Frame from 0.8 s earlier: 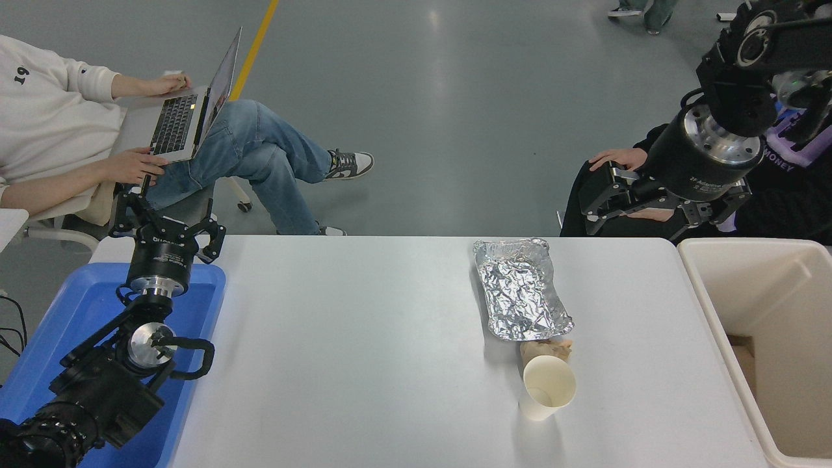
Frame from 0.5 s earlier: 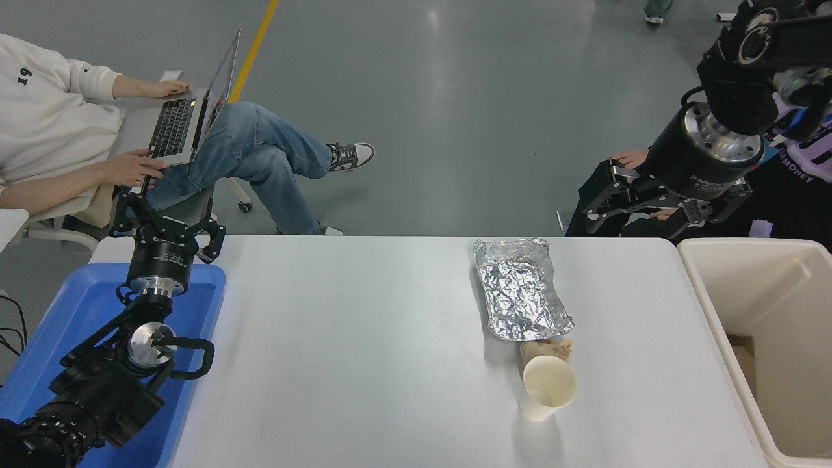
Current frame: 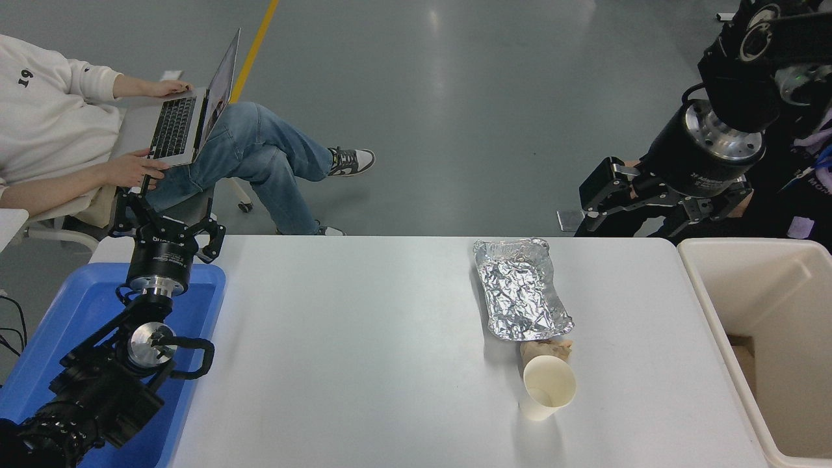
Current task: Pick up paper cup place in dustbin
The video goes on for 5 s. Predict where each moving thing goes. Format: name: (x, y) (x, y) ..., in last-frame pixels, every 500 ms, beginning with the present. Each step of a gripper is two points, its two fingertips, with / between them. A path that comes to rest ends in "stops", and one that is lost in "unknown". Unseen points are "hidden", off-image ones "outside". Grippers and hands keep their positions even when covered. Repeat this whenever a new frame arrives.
white paper cup: (547, 387) (547, 387) (547, 387) (547, 387) (547, 387) (547, 387) (551, 388) (562, 387) (583, 364) (626, 277) (664, 211)
robot's right gripper: (593, 224)/(665, 231) (594, 225)/(666, 231) (599, 252)/(670, 260) (590, 324)/(655, 334) (570, 365)/(631, 380) (553, 380)/(606, 398) (579, 397)/(579, 397) (581, 398)/(581, 398) (605, 379)/(605, 379) (649, 287)/(649, 287) (678, 223)/(678, 223)

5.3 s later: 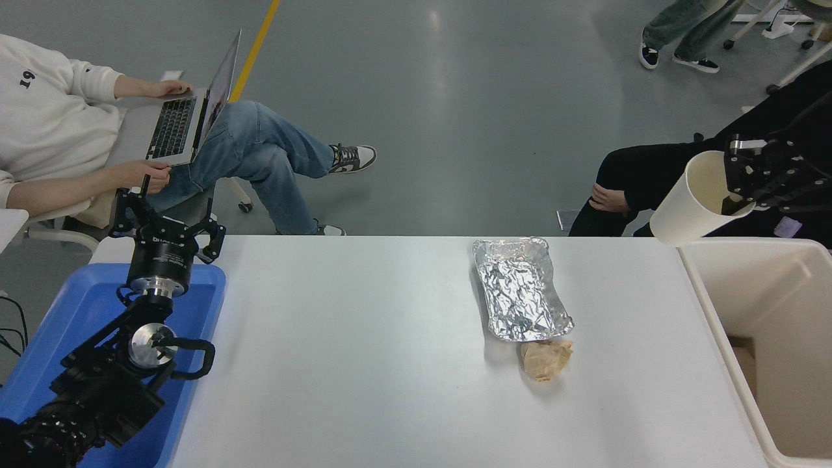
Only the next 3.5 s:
white paper cup: (699, 198) (797, 249) hidden (829, 329) (822, 331) hidden hidden hidden
robot's right gripper: (728, 213)/(728, 213) outside outside outside outside outside (821, 287)/outside (709, 258)/(777, 280)

